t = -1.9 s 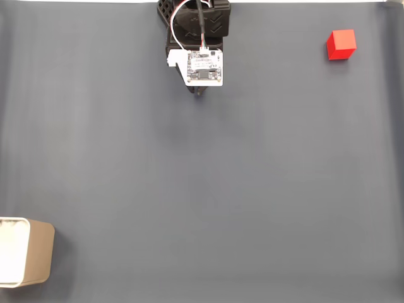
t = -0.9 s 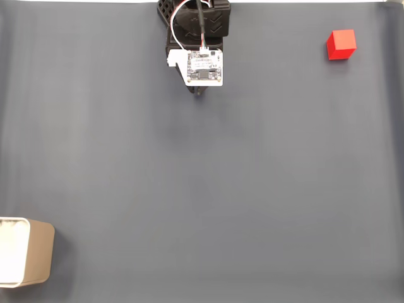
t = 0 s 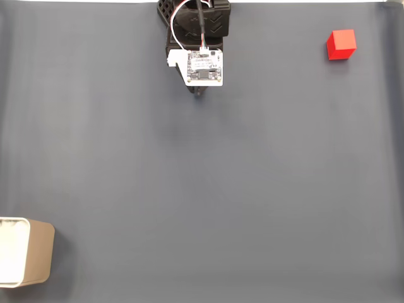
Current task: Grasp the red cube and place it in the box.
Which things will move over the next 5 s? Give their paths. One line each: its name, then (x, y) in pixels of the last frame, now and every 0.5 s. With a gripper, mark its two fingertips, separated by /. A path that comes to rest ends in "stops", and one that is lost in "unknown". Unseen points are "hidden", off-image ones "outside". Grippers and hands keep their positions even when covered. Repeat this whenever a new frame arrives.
black robot gripper: (193, 92)/(199, 95) (193, 92)/(199, 95) (193, 92)/(199, 95) (193, 92)/(199, 95) (193, 100)/(199, 103) (195, 114)/(202, 116) (196, 126)/(204, 127) (204, 131)/(212, 131) (218, 135)/(226, 135) (247, 130)/(255, 129) (298, 95)/(305, 91)

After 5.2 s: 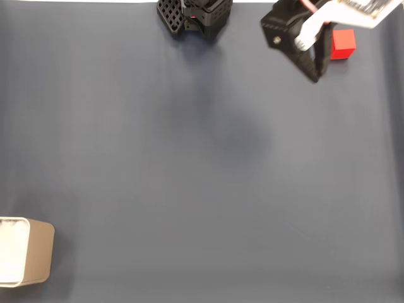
black robot gripper: (315, 82)/(321, 77) (337, 40)/(344, 32) (334, 16)/(341, 8) (319, 8)/(329, 0) (320, 23)/(335, 0) (329, 31)/(342, 0) (339, 34)/(349, 0) (340, 38)/(350, 0) (340, 42)/(350, 1) (339, 47)/(350, 2) (342, 53)/(351, 10)

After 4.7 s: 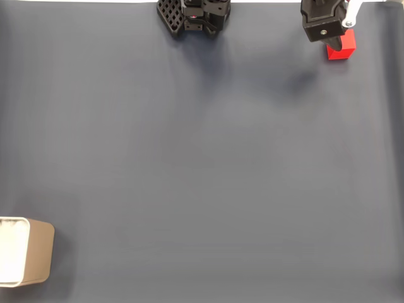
red cube: (341, 44) (341, 44) (341, 44) (341, 44) (341, 44) (341, 44) (340, 43) (340, 43) (339, 43) (338, 43) (349, 54)
black robot gripper: (339, 51)/(350, 6) (344, 54)/(352, 13) (345, 57)/(353, 18) (347, 57)/(353, 20) (347, 56)/(352, 24) (347, 54)/(350, 29) (348, 52)/(347, 31) (346, 52)/(345, 31) (343, 52)/(343, 31) (341, 52)/(342, 31) (350, 63)/(354, 42)

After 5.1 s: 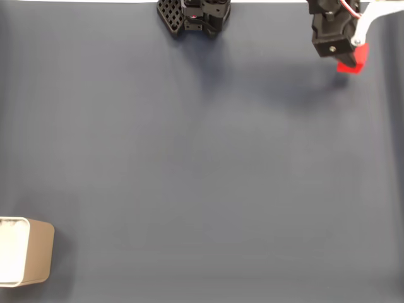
red cube: (352, 58) (357, 126) (271, 191) (177, 205) (82, 219) (22, 230) (14, 236) (5, 241) (1, 246) stops
black robot gripper: (353, 66)/(359, 46) (350, 135)/(370, 114) (253, 194)/(290, 184) (160, 202)/(194, 206) (66, 211)/(99, 228) (9, 217)/(35, 242) (5, 219)/(21, 243) (1, 221)/(7, 243) (0, 225)/(3, 246) stops

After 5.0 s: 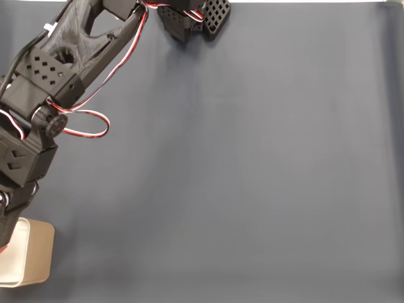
red cube: (1, 247) (8, 253) (13, 256) stops
black robot gripper: (0, 227)/(1, 247) (0, 226)/(30, 262) (0, 226)/(48, 271) (0, 226)/(51, 270) (0, 226)/(47, 272) (0, 227)/(9, 245) (5, 242)/(10, 251) (91, 230)/(98, 236) (159, 181)/(167, 185) (180, 142)/(188, 143) (185, 124)/(193, 125)

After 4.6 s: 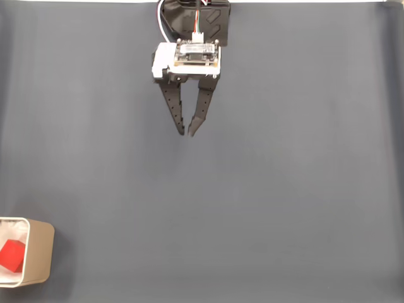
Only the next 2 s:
black robot gripper: (182, 134)/(191, 136) (186, 121)/(194, 123) (189, 107)/(196, 110) (191, 99)/(198, 102) (192, 94)/(199, 96)

